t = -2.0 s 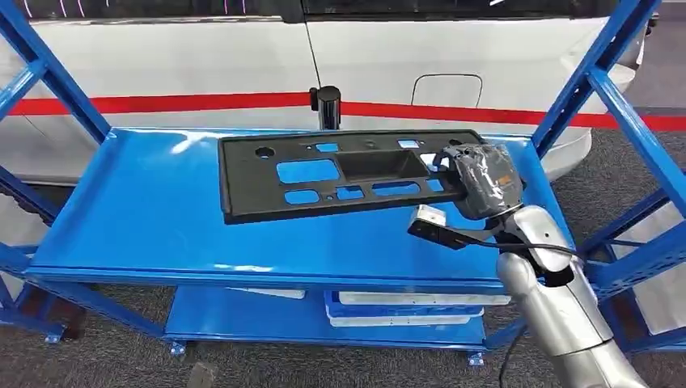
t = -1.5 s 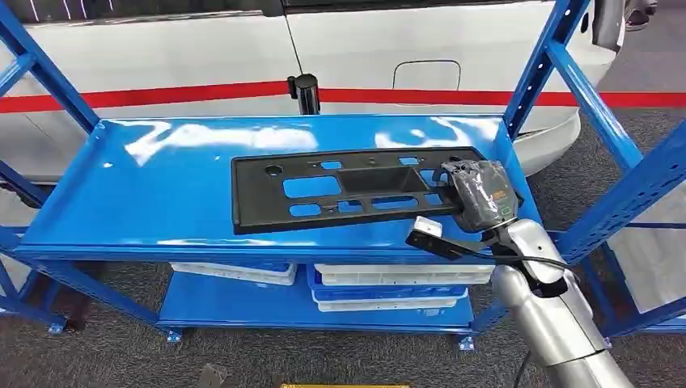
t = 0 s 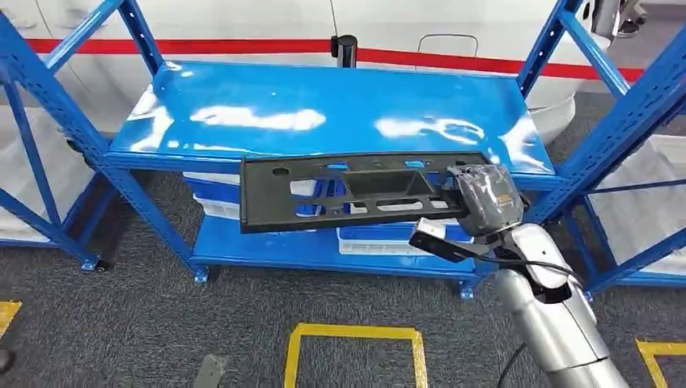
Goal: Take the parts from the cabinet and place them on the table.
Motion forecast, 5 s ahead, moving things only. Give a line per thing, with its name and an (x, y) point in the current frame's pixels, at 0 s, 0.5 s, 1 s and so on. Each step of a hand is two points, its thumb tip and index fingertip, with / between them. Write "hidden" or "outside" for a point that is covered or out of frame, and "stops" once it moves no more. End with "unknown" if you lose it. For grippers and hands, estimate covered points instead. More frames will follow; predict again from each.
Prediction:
black plastic license plate holder: (370, 192) (371, 178) (372, 165) (373, 161) (375, 168) (377, 167) (375, 164) (372, 160) (370, 162) (378, 171) (366, 174)
right robot hand: (451, 197)/(443, 178) (454, 187)/(445, 168) (456, 177)/(448, 157) (456, 176)/(448, 155) (457, 184)/(449, 163) (461, 186)/(452, 165) (459, 181)/(450, 161) (456, 176)/(447, 156) (453, 176)/(446, 156) (459, 183)/(450, 163) (449, 182)/(440, 162)

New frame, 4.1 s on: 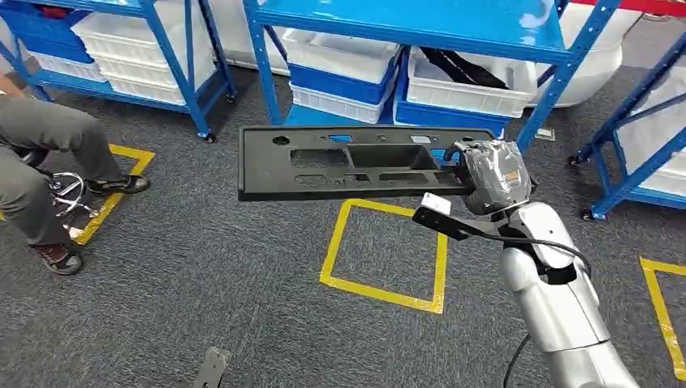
black plastic license plate holder: (370, 163) (381, 173) (362, 175) (341, 181) (334, 196) (330, 203) (322, 204) (324, 217) stops
right robot hand: (453, 176)/(446, 155) (460, 184)/(451, 165) (446, 181)/(437, 162) (426, 185)/(417, 165) (412, 196)/(404, 177) (405, 199)/(397, 180) (398, 200)/(389, 182) (400, 211)/(390, 193) (397, 211)/(388, 193) stops

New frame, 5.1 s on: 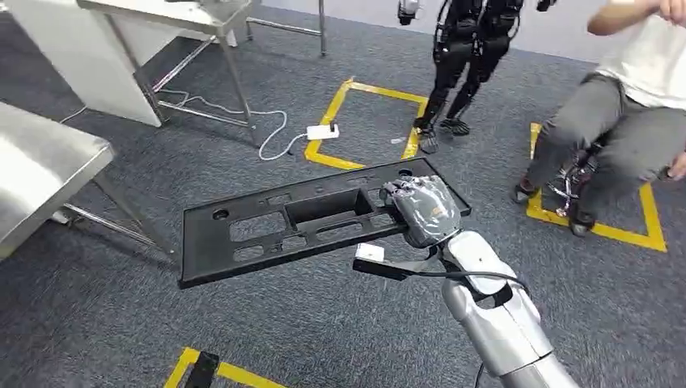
black plastic license plate holder: (318, 220) (326, 220) (324, 216) (327, 199) (338, 175) (345, 171) (351, 169) (348, 172) (346, 175) (362, 171) (367, 169)
right robot hand: (392, 212)/(384, 193) (398, 212)/(389, 194) (395, 208)/(386, 190) (399, 192)/(390, 174) (411, 170)/(401, 153) (417, 170)/(408, 152) (421, 170)/(413, 151) (417, 171)/(409, 153) (414, 173)/(405, 154) (426, 168)/(417, 151) (430, 167)/(420, 149)

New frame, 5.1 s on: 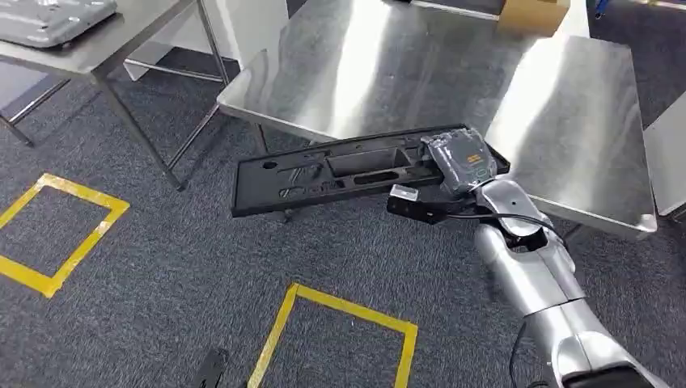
black plastic license plate holder: (367, 169) (395, 167) (423, 165) (473, 170) (494, 174) (496, 180) (498, 185) (490, 181) (477, 177) (472, 186) (472, 188)
right robot hand: (430, 167)/(420, 149) (454, 171)/(446, 153) (478, 175)/(472, 156) (517, 188)/(515, 167) (536, 196)/(538, 169) (541, 200)/(547, 166) (547, 205)/(556, 162) (533, 210)/(537, 169) (511, 212)/(505, 178) (504, 202)/(504, 168) (504, 190)/(510, 152)

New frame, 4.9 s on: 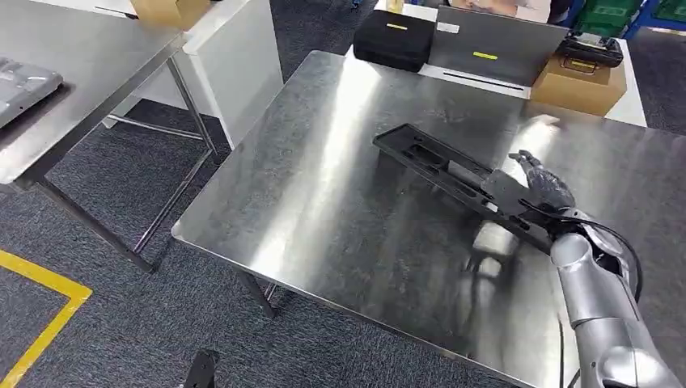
black plastic license plate holder: (472, 188) (472, 188) (472, 188) (484, 197) (514, 220) (544, 243) (574, 267) (603, 292) (633, 317) hidden hidden
right robot hand: (504, 193)/(509, 155) (504, 180)/(512, 136) (491, 169)/(501, 113) (475, 163)/(485, 96) (469, 163)/(478, 96) (463, 163)/(471, 96) (458, 165)/(466, 97) (454, 170)/(463, 102) (451, 175)/(460, 106) stops

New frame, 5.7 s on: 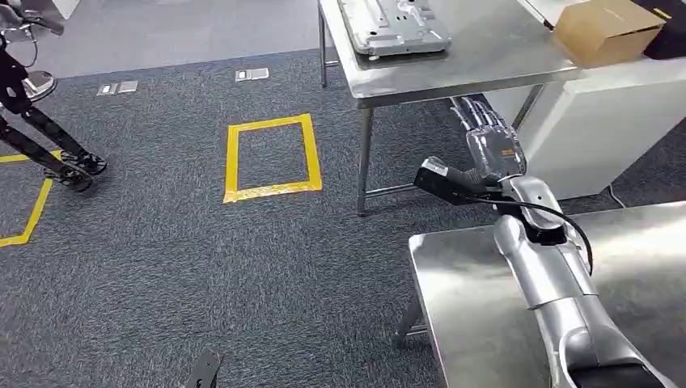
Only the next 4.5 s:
right robot hand: (443, 175)/(451, 106) (444, 177)/(453, 110) (446, 180)/(456, 115) (443, 178)/(452, 111) (436, 180)/(444, 116) (430, 207)/(438, 151) (428, 248)/(438, 205) (426, 288)/(438, 258) outside outside

